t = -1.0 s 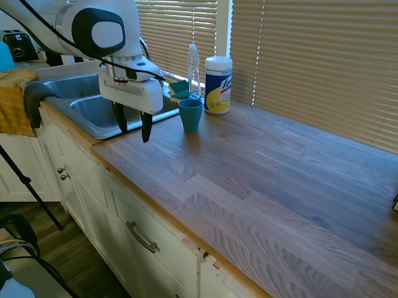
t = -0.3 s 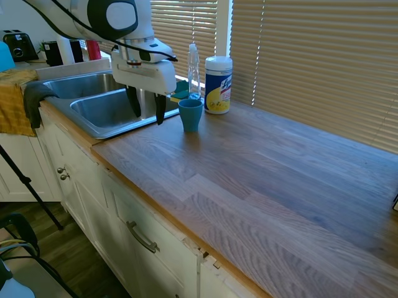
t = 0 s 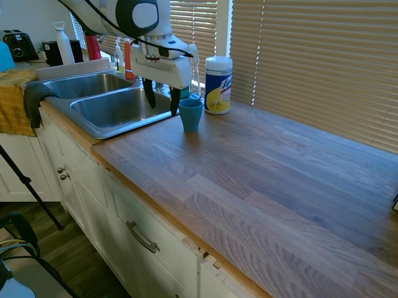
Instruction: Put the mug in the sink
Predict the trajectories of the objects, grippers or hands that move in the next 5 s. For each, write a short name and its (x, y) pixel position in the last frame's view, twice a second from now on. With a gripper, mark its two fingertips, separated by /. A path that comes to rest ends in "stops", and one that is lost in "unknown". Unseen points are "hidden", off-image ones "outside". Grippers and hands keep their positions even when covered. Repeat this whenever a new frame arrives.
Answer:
teal mug: (190, 114) (190, 114) (190, 114) (190, 114) (190, 114) (191, 114) (181, 109) (138, 84) (125, 85) (132, 99) (138, 111)
gripper: (177, 111)/(158, 104) (197, 101)/(181, 92) (208, 113)/(193, 104) (208, 124)/(194, 115) (205, 125)/(197, 119) (201, 123)/(198, 120) (188, 115)/(188, 115) (148, 89)/(148, 89) (131, 89)/(131, 89) (135, 98)/(135, 98) (146, 118)/(146, 118)

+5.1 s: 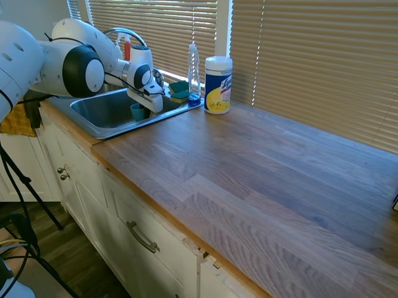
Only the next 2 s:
teal mug: (140, 114) (141, 119) (141, 123) stops
gripper: (146, 119)/(145, 119) (147, 124)/(147, 124) (146, 127)/(146, 127) (148, 128)/(144, 126) (149, 124)/(141, 119)

